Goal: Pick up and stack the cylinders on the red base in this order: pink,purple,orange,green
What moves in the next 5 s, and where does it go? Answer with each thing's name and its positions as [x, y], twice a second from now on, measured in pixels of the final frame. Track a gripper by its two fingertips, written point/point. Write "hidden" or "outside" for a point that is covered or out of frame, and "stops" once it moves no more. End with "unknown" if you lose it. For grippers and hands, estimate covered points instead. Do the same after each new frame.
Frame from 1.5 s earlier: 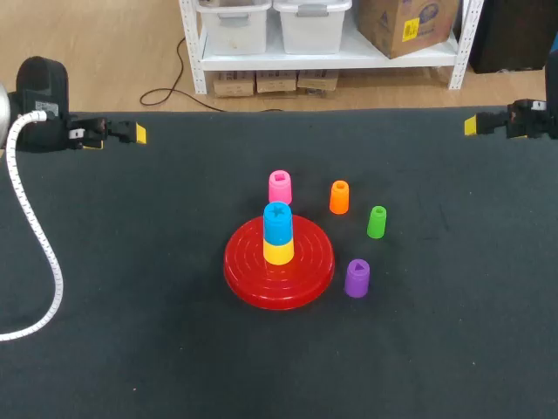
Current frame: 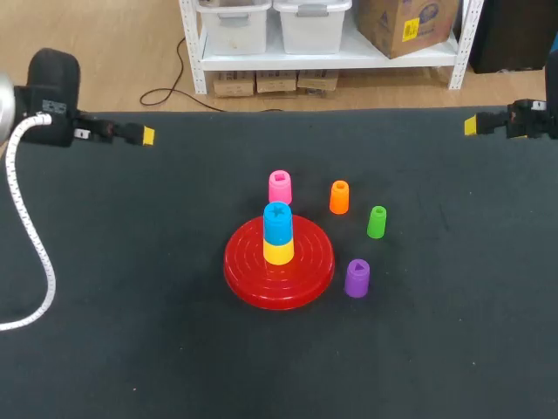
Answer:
robot's left gripper: [110, 133]/[149, 139] [140, 134]/[169, 164] [162, 146]/[166, 188] [166, 162]/[161, 201] [152, 166]/[154, 203] stops
robot's right gripper: [469, 129]/[508, 132] [469, 129]/[508, 132] [469, 129]/[508, 132] [469, 129]/[508, 132] [469, 129]/[508, 132] [469, 129]/[508, 132] [469, 129]/[508, 132] [433, 124]/[473, 121] [330, 146]/[369, 125] [289, 171]/[324, 144] [281, 170]/[316, 143]

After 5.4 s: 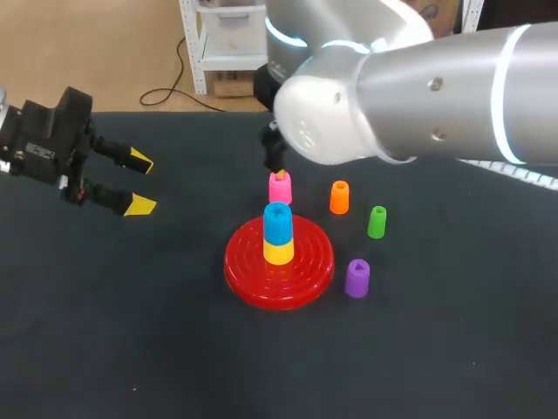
pink cylinder: [280, 188] [280, 188] [280, 188] [280, 188] [280, 188] [281, 177] [277, 155] [278, 173] [278, 194] [276, 200] [274, 200]
robot's right gripper: [281, 174]/[318, 146] [268, 184]/[305, 159] [267, 184]/[296, 167] [274, 185]/[291, 173] [276, 187]/[291, 177] [278, 178]/[293, 169] [275, 149]/[289, 137] [275, 177]/[285, 161] [278, 196]/[288, 179] [277, 199]/[286, 182] [271, 199]/[281, 182]

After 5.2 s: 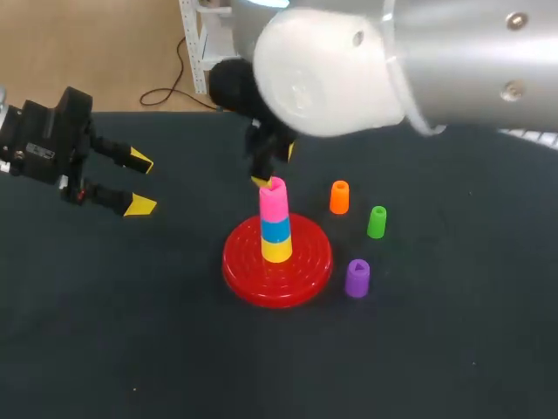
robot's right gripper: [266, 185]/[281, 161] [298, 180]/[325, 140] [315, 192]/[343, 153] [320, 207]/[341, 166] [342, 254]/[360, 211] [348, 275]/[366, 233] [348, 274]/[366, 233] [349, 286]/[369, 245] [348, 278]/[366, 243] [357, 277]/[369, 254] [358, 274]/[364, 259]

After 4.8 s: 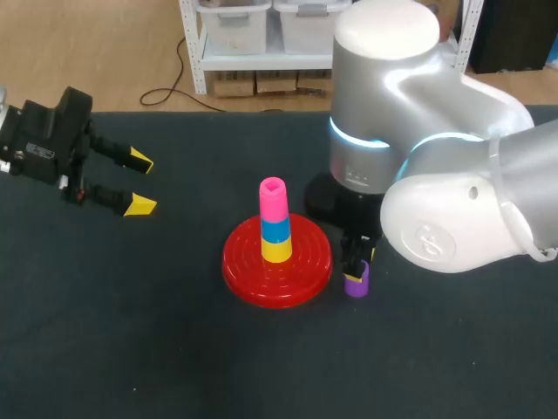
purple cylinder: [357, 278] [363, 260] [332, 186] [312, 182] [291, 177] [270, 173] [272, 172] [271, 177] stops
robot's right gripper: [356, 277]/[364, 258] [361, 258]/[369, 244] [332, 184]/[340, 169] [280, 163]/[288, 147] [271, 166]/[279, 150] [267, 170]/[276, 155] [269, 170]/[278, 155] [269, 175]/[277, 160] [268, 178]/[277, 164] [296, 124]/[332, 89] [333, 165]/[370, 138]

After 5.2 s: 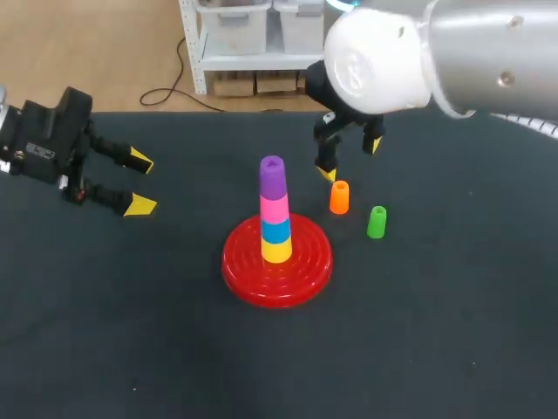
orange cylinder: [339, 197] [339, 197] [339, 197] [339, 197] [338, 196] [336, 185] [322, 144] [282, 127] [269, 141] [270, 148] [272, 150]
robot's right gripper: [332, 178]/[368, 153] [331, 193]/[365, 167] [337, 195]/[356, 180] [338, 197]/[354, 185] [337, 195]/[350, 185] [337, 184]/[347, 176] [322, 128]/[332, 118] [282, 104]/[290, 90] [267, 137]/[275, 124] [268, 140]/[275, 127] [272, 144]/[280, 131]

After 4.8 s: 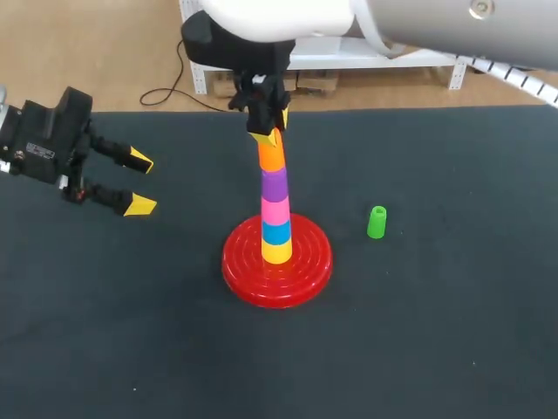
green cylinder: [377, 222] [377, 222] [377, 222] [377, 222] [377, 222] [377, 222] [377, 222] [377, 222] [371, 185] [356, 147] [306, 107]
robot's right gripper: [270, 143]/[278, 130] [274, 145]/[281, 132] [271, 147]/[279, 135] [302, 107]/[330, 76] [377, 178]/[414, 147] [376, 221]/[410, 192] [367, 222]/[394, 201] [372, 216]/[386, 206] [373, 199]/[382, 191] [352, 127]/[361, 118] [300, 81]/[308, 69]

